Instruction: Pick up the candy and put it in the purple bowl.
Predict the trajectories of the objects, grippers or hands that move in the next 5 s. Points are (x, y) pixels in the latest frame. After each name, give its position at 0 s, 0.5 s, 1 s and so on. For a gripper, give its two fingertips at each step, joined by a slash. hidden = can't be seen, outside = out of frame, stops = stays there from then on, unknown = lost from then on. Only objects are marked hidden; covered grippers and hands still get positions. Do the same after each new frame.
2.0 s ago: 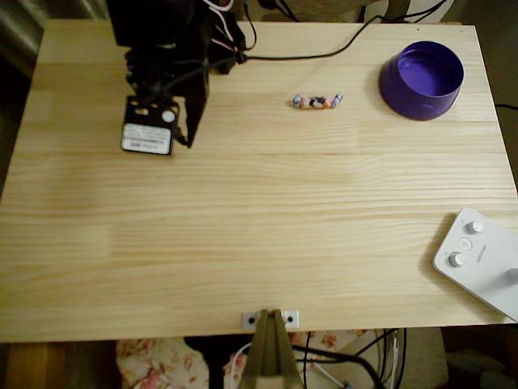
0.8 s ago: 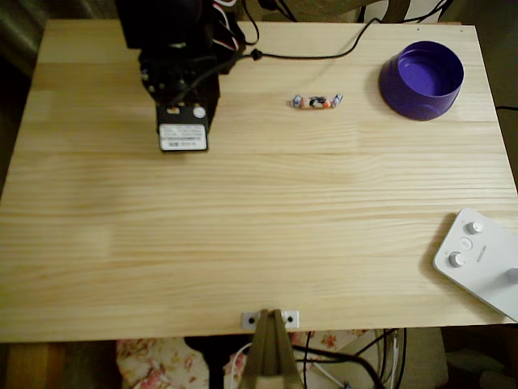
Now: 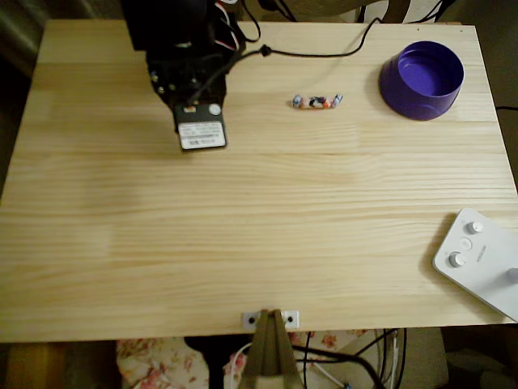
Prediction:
gripper: (209, 148)/(209, 148) (199, 143)/(199, 143) (194, 143)/(194, 143) (194, 144)/(194, 144) (195, 145)/(195, 145) (196, 144)/(196, 144) (203, 144)/(203, 144) (232, 124)/(232, 124) (278, 71)/(278, 71) (301, 64)/(301, 64) (313, 72)/(310, 85)

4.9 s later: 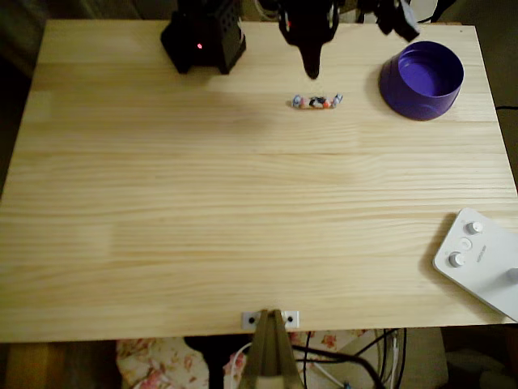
wrapped candy: (316, 102) (316, 102) (316, 102) (316, 102) (316, 102) (317, 93) (313, 93) (326, 83) (378, 47) (426, 25) (455, 27)
gripper: (313, 70)/(311, 80) (320, 80)/(317, 96) (320, 89)/(317, 107) (310, 99)/(306, 119) (312, 101)/(309, 116) (312, 100)/(312, 103) (309, 101)/(308, 104) (319, 97)/(318, 100) (378, 59)/(377, 63) (426, 35)/(427, 39) (457, 38)/(458, 42)

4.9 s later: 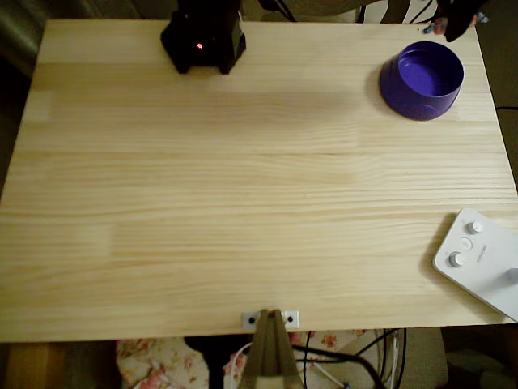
wrapped candy: (456, 23) (450, 43) (446, 51) (441, 59) (425, 81) (426, 86) stops
gripper: (455, 34)/(455, 38) (448, 52)/(449, 55) (442, 61)/(443, 64) (438, 65)/(439, 71) (433, 67)/(437, 87) (433, 70)/(436, 88) (440, 69)/(440, 70) (405, 88)/(405, 89) (327, 121)/(326, 122) (224, 154)/(224, 154) (188, 147)/(188, 147)

